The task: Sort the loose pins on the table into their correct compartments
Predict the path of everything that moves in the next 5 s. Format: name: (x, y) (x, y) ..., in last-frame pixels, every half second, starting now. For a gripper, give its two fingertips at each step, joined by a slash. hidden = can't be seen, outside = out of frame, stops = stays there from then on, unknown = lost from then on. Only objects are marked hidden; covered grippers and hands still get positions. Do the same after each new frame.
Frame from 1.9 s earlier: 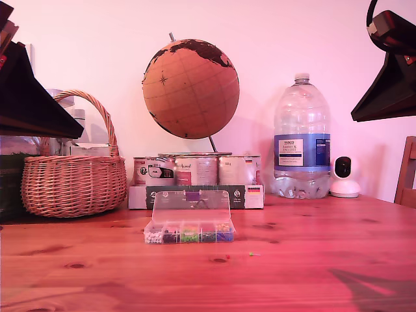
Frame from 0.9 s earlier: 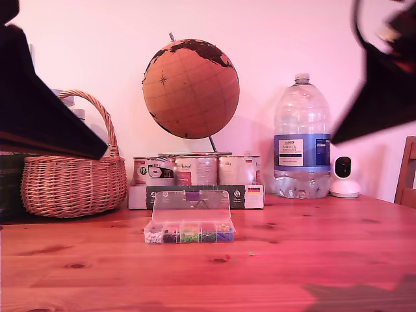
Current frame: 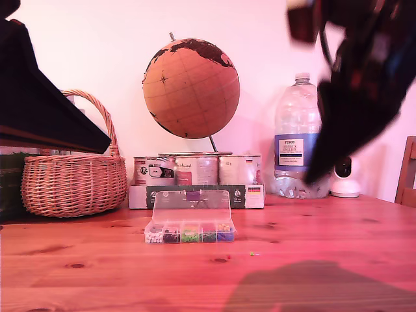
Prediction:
right gripper: (306, 181)/(309, 182) (307, 186)/(303, 183) (284, 214)/(278, 210) (263, 219)/(261, 216) (260, 233)/(257, 229) (257, 248)/(254, 243) (255, 256)/(252, 251) (255, 256)/(252, 251) (255, 257)/(252, 252) stops

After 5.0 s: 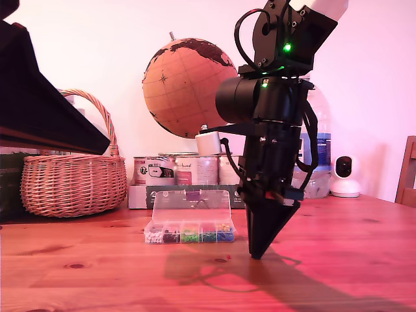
right gripper: (257, 259)/(254, 254) (256, 259)/(254, 256) (252, 255)/(251, 253) (236, 232)/(235, 230) (220, 209)/(218, 208) (205, 219)/(204, 217) (191, 229)/(190, 227) (183, 223)/(182, 221) (179, 207)/(178, 206) (184, 205)/(183, 204) (187, 213)/(186, 212)

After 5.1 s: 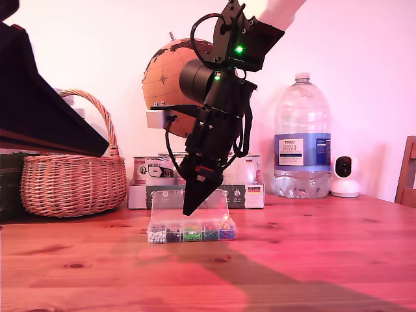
right gripper: (187, 215)/(187, 214) (187, 216)/(187, 214) (188, 216)/(187, 214) (192, 216)/(192, 214) (211, 213)/(210, 209) (224, 216)/(227, 214) (217, 215)/(228, 215) (215, 225)/(228, 225) (219, 235)/(231, 235) (222, 244)/(235, 244) (223, 245)/(235, 244)

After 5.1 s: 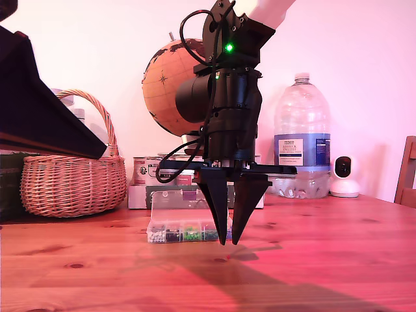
red map pin: (228, 257) hidden (228, 257) (228, 257) (228, 257) (228, 257) (228, 257) (230, 256) (229, 240) (219, 226) (209, 211)
right gripper: (223, 245)/(235, 244) (227, 256)/(238, 256) (222, 258)/(234, 258) (220, 258)/(233, 258) (222, 259)/(233, 259) (223, 259)/(233, 259) (226, 259)/(230, 259) (228, 258)/(232, 258) (228, 242)/(231, 242) (217, 227)/(221, 227) (207, 213)/(211, 213)

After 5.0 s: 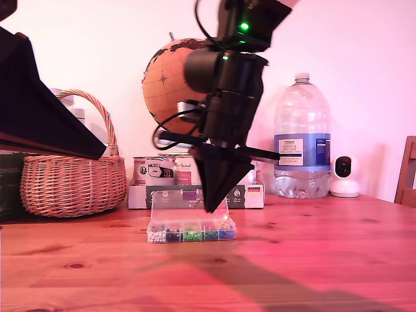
red map pin: (209, 211) (205, 199) (204, 193) (205, 194) (205, 209) (205, 214) (207, 227) stops
left gripper: (102, 153)/(100, 154) (101, 155)/(99, 155) (101, 155)/(99, 155) (101, 155)/(99, 155) (101, 155)/(99, 155) (101, 155)/(99, 155) (101, 155)/(99, 155) (100, 155)/(98, 156) (96, 157)/(94, 157) (90, 148)/(88, 149) (107, 74)/(105, 75)
right gripper: (207, 213)/(211, 213) (203, 200)/(207, 201) (202, 194)/(205, 194) (203, 195)/(207, 196) (204, 210)/(207, 211) (203, 214)/(207, 215) (202, 214)/(209, 215) (212, 219)/(215, 220) (220, 103)/(224, 103) (231, 68)/(234, 69) (262, 77)/(265, 78)

